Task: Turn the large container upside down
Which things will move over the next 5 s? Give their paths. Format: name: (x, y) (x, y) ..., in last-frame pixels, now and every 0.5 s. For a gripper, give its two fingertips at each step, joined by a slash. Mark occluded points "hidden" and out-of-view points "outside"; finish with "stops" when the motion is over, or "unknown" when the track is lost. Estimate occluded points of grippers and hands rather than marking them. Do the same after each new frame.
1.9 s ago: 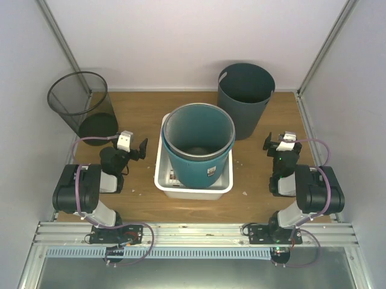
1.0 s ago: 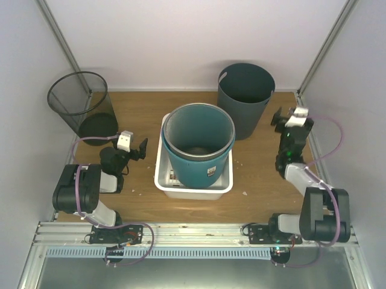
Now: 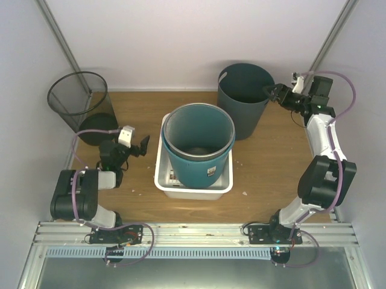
dark grey plastic bin: (244, 101) (243, 100) (241, 99) (236, 96) (232, 94) (229, 93) (229, 92) (231, 91) (235, 87) (241, 85) (259, 89)
robot's left gripper: (130, 129)/(149, 136) (120, 93)/(143, 106) (120, 98)/(143, 114) (121, 100)/(144, 116) (122, 102)/(144, 118) (122, 104)/(144, 119) (122, 107)/(144, 122) (123, 109)/(144, 124) stops
robot's right gripper: (264, 89)/(273, 95) (260, 91)/(265, 97) (260, 84)/(259, 93) (254, 73)/(252, 82) (251, 74)/(248, 85) (246, 75)/(243, 83) (245, 80)/(243, 83) (245, 80)/(243, 83) (245, 73)/(245, 75) (246, 77)/(247, 79) (247, 87)/(250, 88)

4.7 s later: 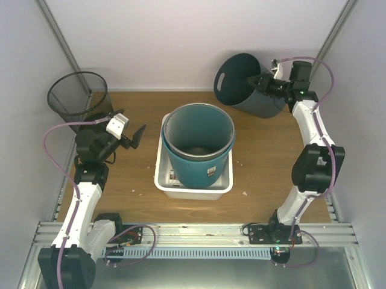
dark grey plastic bin: (249, 86) (267, 92) (281, 93) (286, 83) (293, 86) (295, 88) (291, 88) (287, 87) stops
robot's left gripper: (123, 110)/(145, 125) (124, 112)/(146, 127) (125, 114)/(146, 128) (125, 114)/(146, 129) (127, 115)/(147, 129) (128, 116)/(148, 130) (129, 117)/(149, 131) (129, 118)/(149, 132) (129, 118)/(149, 133) (126, 115)/(146, 131) (111, 96)/(137, 118)
robot's right gripper: (248, 80)/(250, 81) (245, 95)/(249, 95) (247, 98)/(251, 97) (252, 101)/(256, 99) (262, 106)/(265, 104) (264, 109)/(267, 107) (258, 112)/(266, 106) (249, 121)/(259, 113) (240, 125)/(254, 116) (249, 127)/(265, 120) (252, 103)/(274, 101)

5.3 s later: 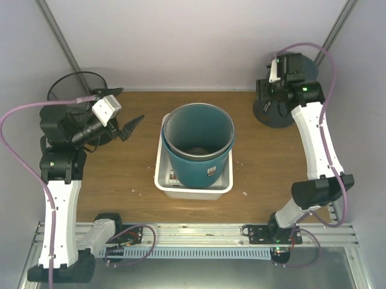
silver mesh bin: (198, 139) (198, 139) (198, 139) (198, 139) (196, 140) (196, 141) (196, 141) (197, 141) (196, 140) (202, 137) (206, 123)
teal plastic bin: (198, 146) (198, 146) (198, 146) (198, 146) (197, 146) (198, 147) (197, 147) (198, 147) (197, 147) (202, 146) (207, 137)
white plastic basket: (194, 158) (194, 158) (194, 158) (194, 158) (194, 158) (194, 158) (194, 158) (194, 158) (194, 157) (200, 156) (208, 151)
robot's left gripper: (122, 89)/(143, 115) (137, 96)/(152, 121) (138, 104)/(154, 129) (137, 107)/(153, 132) (143, 110)/(158, 134) (152, 111)/(166, 135) stops
robot's right gripper: (257, 89)/(275, 87) (225, 105)/(236, 101) (221, 118)/(231, 114) (220, 120)/(230, 116) (219, 122)/(226, 119) (219, 122)/(223, 121) (220, 122)/(221, 121) (217, 123)/(221, 121) (218, 122)/(219, 122) (227, 116)/(228, 115) (237, 102)/(238, 101)

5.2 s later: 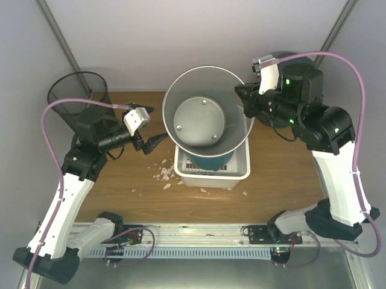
silver mesh bin: (208, 112) (210, 107) (239, 93) (271, 83) (282, 85) (280, 93) (267, 107) (259, 115) (259, 117) (253, 121) (247, 124)
teal plastic bin: (209, 130) (210, 130) (217, 129) (210, 128) (207, 126) (200, 123) (188, 119) (193, 119) (184, 115) (170, 112) (175, 114)
white plastic basket: (212, 148) (212, 148) (212, 148) (212, 148) (209, 147) (203, 143) (197, 137) (194, 137) (184, 133) (180, 131) (184, 133)
robot's left gripper: (154, 109)/(168, 134) (155, 110)/(169, 135) (175, 137)/(177, 167) (187, 159)/(186, 185) (190, 169)/(187, 192) (176, 158)/(176, 181) (173, 151)/(174, 174) (167, 147)/(168, 170) (149, 140)/(153, 162) (137, 139)/(144, 160) (148, 134)/(153, 156)
robot's right gripper: (237, 88)/(238, 87) (241, 83)/(243, 82) (283, 69)/(285, 68) (315, 70)/(317, 70) (332, 76)/(334, 76) (324, 85)/(326, 85) (312, 93)/(314, 93) (296, 101)/(298, 101) (296, 103)/(298, 103) (284, 107)/(286, 106) (281, 108)/(283, 108)

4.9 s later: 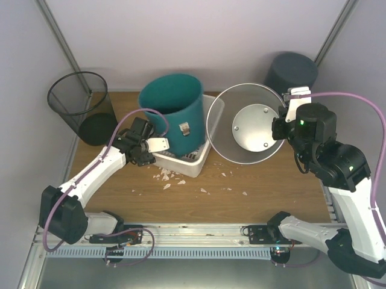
silver mesh bin: (247, 123) (247, 126) (265, 123) (282, 123) (294, 124) (290, 128) (281, 133) (263, 140) (245, 150) (233, 162) (228, 171)
teal plastic bin: (173, 113) (186, 116) (185, 117) (182, 117) (182, 117) (174, 110) (156, 100) (139, 96) stops
white plastic basket: (184, 133) (186, 134) (185, 134) (183, 134) (183, 134) (172, 127) (157, 117) (145, 113) stops
robot's left gripper: (144, 136)/(150, 157) (158, 138)/(164, 163) (190, 158)/(186, 187) (216, 169)/(206, 193) (230, 145)/(222, 167) (210, 134)/(205, 155) (193, 112)/(193, 132) (192, 110)/(196, 130) (210, 102)/(218, 124) (189, 72)/(205, 97) (188, 78)/(203, 103)
robot's right gripper: (281, 108)/(283, 107) (280, 111)/(282, 111) (303, 112)/(305, 112) (322, 116)/(323, 116) (335, 120)/(337, 121) (332, 124)/(334, 124) (322, 125)/(324, 126) (298, 127)/(299, 127) (275, 136)/(277, 136) (257, 144)/(258, 144) (253, 159)/(259, 159)

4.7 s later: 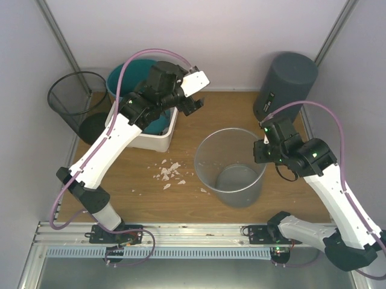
silver mesh bin: (232, 167) (226, 174) (228, 156) (224, 126) (222, 109) (221, 98) (215, 89) (216, 87) (216, 85) (216, 86) (219, 92)
robot's left gripper: (187, 73)/(203, 98) (188, 80)/(203, 104) (184, 77)/(200, 102) (130, 58)/(160, 81) (129, 79)/(156, 100) (134, 86)/(159, 107) (140, 90)/(163, 110) (144, 95)/(166, 115) (145, 97)/(166, 117) (146, 99)/(167, 119) (147, 100)/(167, 120)
robot's right gripper: (258, 148)/(260, 148) (252, 162)/(253, 162) (258, 147)/(259, 147) (244, 106)/(245, 105) (231, 94)/(232, 93) (210, 106)/(210, 105) (204, 98)/(204, 97) (204, 98)/(204, 98) (201, 107)/(200, 104) (205, 117)/(205, 112) (212, 128)/(212, 119)

